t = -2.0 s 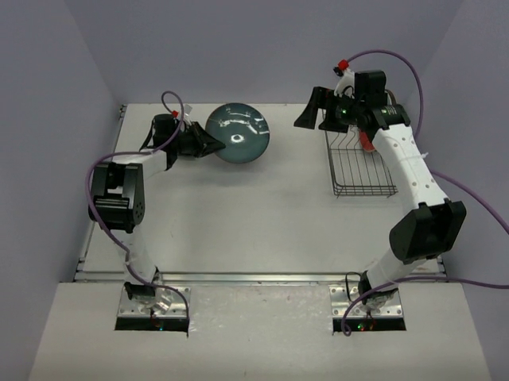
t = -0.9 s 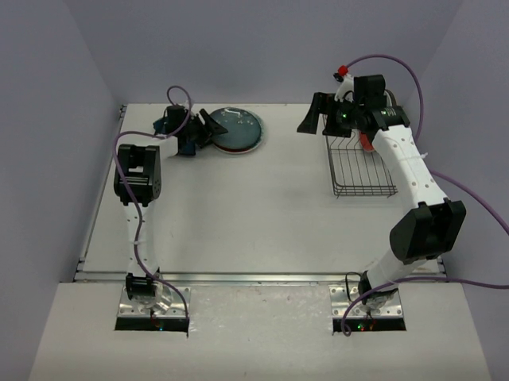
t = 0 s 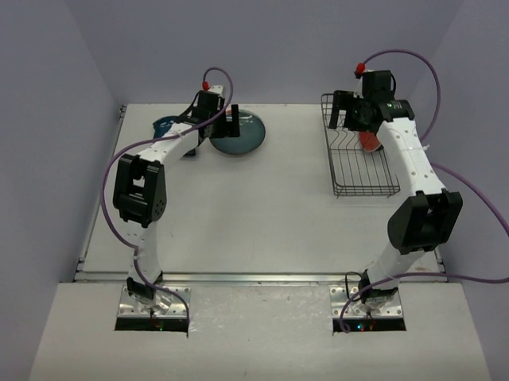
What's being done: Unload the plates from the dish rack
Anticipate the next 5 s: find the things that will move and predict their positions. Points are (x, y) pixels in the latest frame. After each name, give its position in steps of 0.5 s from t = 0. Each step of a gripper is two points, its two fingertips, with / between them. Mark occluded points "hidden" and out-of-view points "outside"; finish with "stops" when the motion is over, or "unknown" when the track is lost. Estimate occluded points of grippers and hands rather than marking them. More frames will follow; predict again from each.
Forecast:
robot's left gripper: (214, 131)/(238, 132) (219, 131)/(242, 136) (235, 157)/(237, 157) (238, 165)/(239, 165) (236, 156)/(245, 159) (232, 135)/(248, 140) (229, 134)/(246, 139) (229, 134)/(246, 139) (229, 135)/(246, 140) (226, 136)/(250, 143) (226, 136)/(250, 143)
robot's right gripper: (331, 124)/(359, 127) (355, 118)/(382, 121) (358, 116)/(385, 119) (359, 116)/(385, 119) (359, 117)/(386, 119) (370, 112)/(395, 114) (368, 119)/(391, 121) (370, 116)/(393, 117) (370, 115)/(392, 115) (382, 110)/(388, 109) (381, 110)/(381, 110)

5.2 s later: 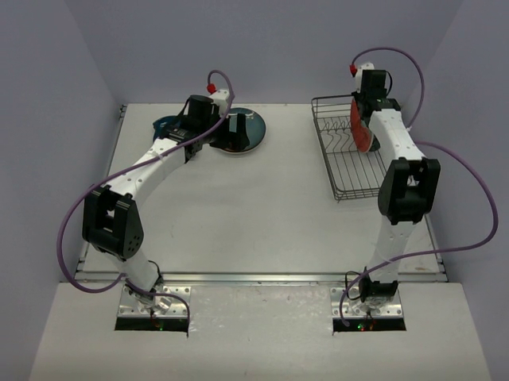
red and teal floral plate: (362, 122) (364, 106) (349, 98) (313, 112) (277, 135) (251, 136) (226, 129) (226, 126) (233, 126) (237, 128) (237, 129)
robot's left gripper: (226, 136)/(249, 143) (224, 135)/(248, 142) (232, 134)/(253, 139) (250, 143)/(262, 148) (261, 147)/(262, 147) (232, 146)/(232, 145) (217, 139)/(218, 138) (216, 138)/(219, 135) (220, 135)/(231, 128) (216, 136)/(234, 128) (212, 141)/(234, 136)
robot's right gripper: (372, 110)/(372, 110) (369, 102)/(369, 102) (377, 78)/(377, 78) (328, 95)/(328, 95) (301, 123)/(301, 123) (298, 113)/(316, 116) (307, 121)/(331, 124) (308, 130)/(331, 133) stops

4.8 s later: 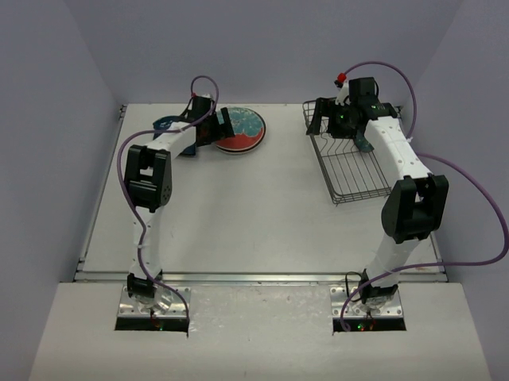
dark teal plate: (367, 121) (367, 121) (367, 121) (367, 121) (370, 119) (376, 120) (374, 112) (360, 98) (309, 116) (274, 149) (254, 148)
robot's left gripper: (212, 141)/(234, 135) (212, 138)/(234, 135) (205, 121)/(231, 124) (210, 129)/(234, 136) (209, 130)/(233, 137) (209, 130)/(233, 137) (209, 132)/(234, 139) (218, 132)/(241, 140) (249, 148)/(259, 152) (254, 159)/(255, 159) (223, 143)/(224, 143)
robot's right gripper: (308, 132)/(332, 136) (312, 132)/(336, 134) (352, 112)/(379, 109) (370, 116)/(391, 114) (383, 119)/(385, 119) (386, 119)/(387, 119) (385, 106)/(386, 106) (375, 94)/(376, 94) (312, 122)/(314, 122) (280, 156)/(281, 156) (285, 136)/(306, 138)

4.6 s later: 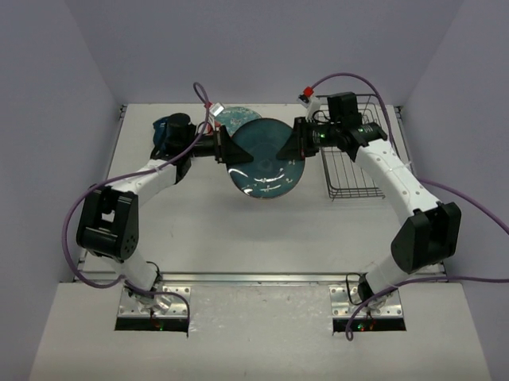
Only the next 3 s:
dark teal plate: (265, 158) (250, 144) (235, 130) (230, 123) (236, 125) stops
robot's left gripper: (251, 157)/(251, 157) (219, 134)/(219, 134) (213, 127)/(214, 126) (222, 127)/(223, 126) (218, 129)/(232, 119) (204, 128)/(227, 128) (180, 137)/(206, 143)
robot's right gripper: (279, 155)/(281, 154) (291, 135)/(312, 139) (302, 141)/(325, 144) (302, 143)/(325, 146) (302, 148)/(325, 150) (315, 145)/(341, 145) (326, 165)/(353, 163)

